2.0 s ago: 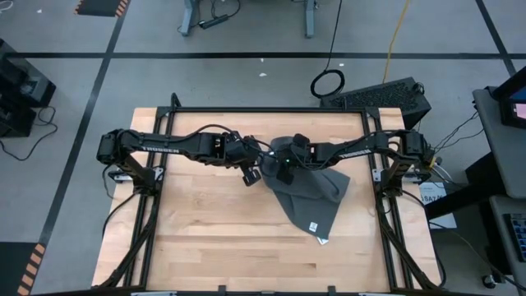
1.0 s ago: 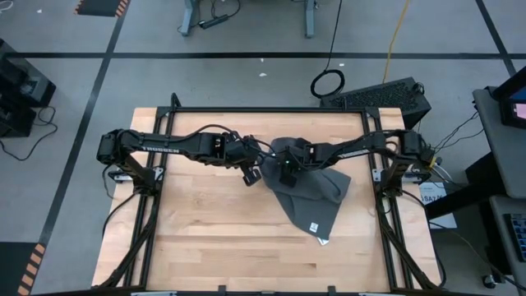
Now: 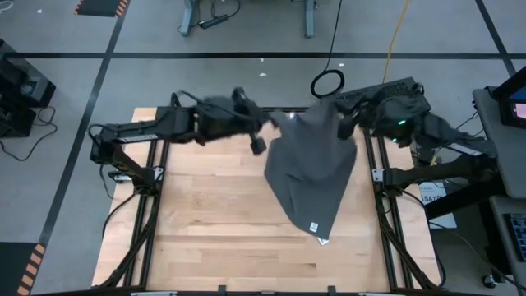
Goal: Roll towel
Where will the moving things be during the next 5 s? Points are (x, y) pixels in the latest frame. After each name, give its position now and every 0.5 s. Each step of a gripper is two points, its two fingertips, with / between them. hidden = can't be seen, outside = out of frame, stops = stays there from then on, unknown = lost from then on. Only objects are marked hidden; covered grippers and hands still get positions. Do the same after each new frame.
gray towel: (311, 167) (282, 143) (259, 128) (258, 145) (271, 151) (278, 156) (281, 157) (279, 145) (279, 146) (279, 137) (277, 141)
robot's left gripper: (275, 113)/(275, 113) (253, 90)/(253, 90) (191, 73)/(191, 73) (206, 67)/(206, 67) (215, 97)/(216, 97) (224, 118)/(224, 118) (245, 103)/(245, 103) (241, 74)/(241, 74) (250, 90)/(250, 90) (244, 60)/(244, 60) (249, 88)/(249, 88)
robot's right gripper: (335, 102)/(335, 102) (332, 71)/(332, 71) (335, 48)/(335, 48) (314, 54)/(314, 54) (311, 73)/(311, 73) (307, 99)/(307, 99) (319, 80)/(319, 80) (314, 54)/(314, 54) (332, 85)/(332, 85) (324, 49)/(324, 49) (327, 77)/(327, 77)

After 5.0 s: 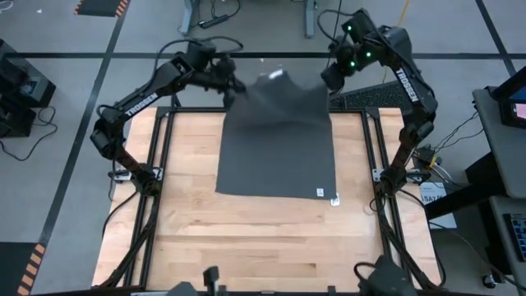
gray towel: (277, 141) (277, 152) (277, 159) stops
robot's left gripper: (249, 88)/(249, 88) (235, 123)/(235, 123) (235, 140)/(235, 140) (234, 159)/(234, 159) (234, 166)/(234, 166) (230, 166)/(230, 168) (218, 183)/(218, 189) (224, 186)/(225, 195) (219, 191)/(221, 199) (223, 192)/(224, 197) (222, 184)/(222, 184)
robot's right gripper: (327, 77)/(327, 77) (320, 108)/(320, 108) (334, 144)/(334, 144) (333, 163)/(333, 163) (330, 173)/(330, 173) (327, 176)/(327, 176) (326, 176)/(326, 176) (321, 174)/(321, 174) (320, 174)/(320, 174) (320, 174)/(320, 174) (325, 175)/(325, 175)

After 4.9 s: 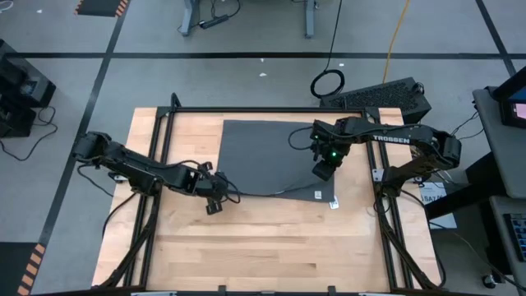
robot's left gripper: (222, 188)/(222, 188) (227, 144)/(227, 144) (225, 84)/(225, 84) (221, 112)/(221, 112) (214, 140)/(214, 141) (214, 157)/(214, 157) (216, 171)/(216, 171) (218, 183)/(218, 183) (217, 186)/(217, 186) (221, 185)/(221, 190) (219, 188)/(219, 193)
robot's right gripper: (323, 175)/(323, 175) (338, 160)/(338, 160) (332, 117)/(332, 117) (338, 136)/(338, 136) (337, 145)/(337, 145) (336, 156)/(336, 156) (335, 167)/(336, 167) (334, 171)/(334, 171) stops

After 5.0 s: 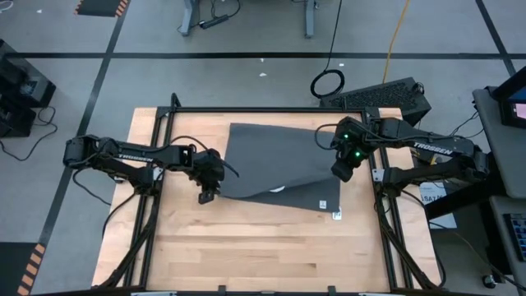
robot's left gripper: (219, 188)/(219, 193) (222, 189)/(222, 195) (221, 189)/(221, 195) (220, 189)/(222, 194) (224, 191)/(225, 197) (216, 187)/(219, 193) (225, 194)/(226, 200) (224, 194)/(225, 200) (225, 196)/(225, 197) (222, 201)/(222, 203) (217, 202)/(216, 205)
robot's right gripper: (334, 173)/(334, 173) (336, 181)/(336, 181) (338, 190)/(339, 189) (344, 197)/(348, 190) (333, 196)/(335, 191) (328, 192)/(329, 189) stops

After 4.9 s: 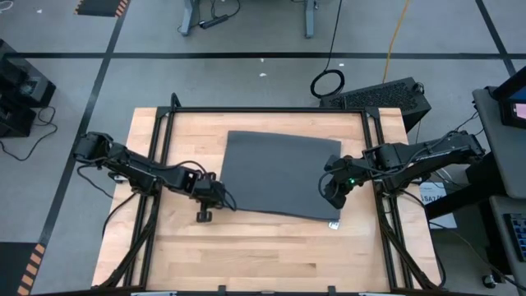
gray towel: (280, 175) (280, 175) (280, 176) (279, 176) (282, 177) (276, 176) (273, 181) (272, 183) (273, 183) (274, 178) (268, 176)
robot's left gripper: (218, 202)/(218, 204) (216, 201)/(217, 211) (216, 187)/(221, 195) (235, 174)/(240, 181) (234, 185)/(238, 190) (226, 175)/(230, 179) (237, 169)/(242, 172) (244, 193)/(250, 195) (243, 199)/(249, 200) (240, 181)/(246, 183) (236, 165)/(242, 168)
robot's right gripper: (325, 190)/(327, 188) (322, 187)/(323, 185) (317, 185)/(317, 185) (316, 174)/(316, 174) (315, 172)/(315, 172) (314, 191)/(314, 190) (301, 205)/(302, 205) (313, 176)/(314, 176) (320, 169)/(320, 169) (325, 188)/(325, 188) (310, 210)/(310, 210)

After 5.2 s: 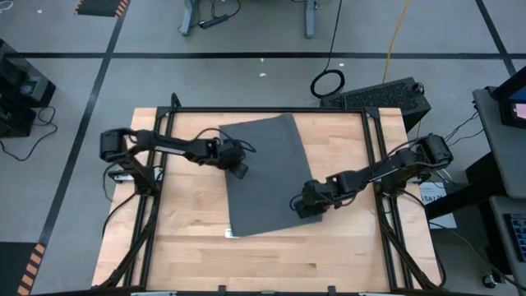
robot's left gripper: (233, 161)/(239, 165) (234, 179)/(237, 184) (249, 204)/(252, 210) (242, 211)/(246, 216) (234, 205)/(239, 210) (230, 211)/(233, 216) (222, 224)/(220, 233) (222, 225)/(219, 241) (227, 215)/(224, 232) (231, 205)/(229, 223) (229, 211)/(225, 228)
robot's right gripper: (307, 214)/(307, 214) (313, 209)/(313, 209) (315, 199)/(315, 199) (314, 202)/(314, 202) (308, 208)/(309, 208) (305, 220)/(305, 220) (312, 236)/(312, 235) (314, 241)/(307, 227) (314, 236)/(306, 218) (306, 221)/(301, 203) (301, 224)/(297, 206)

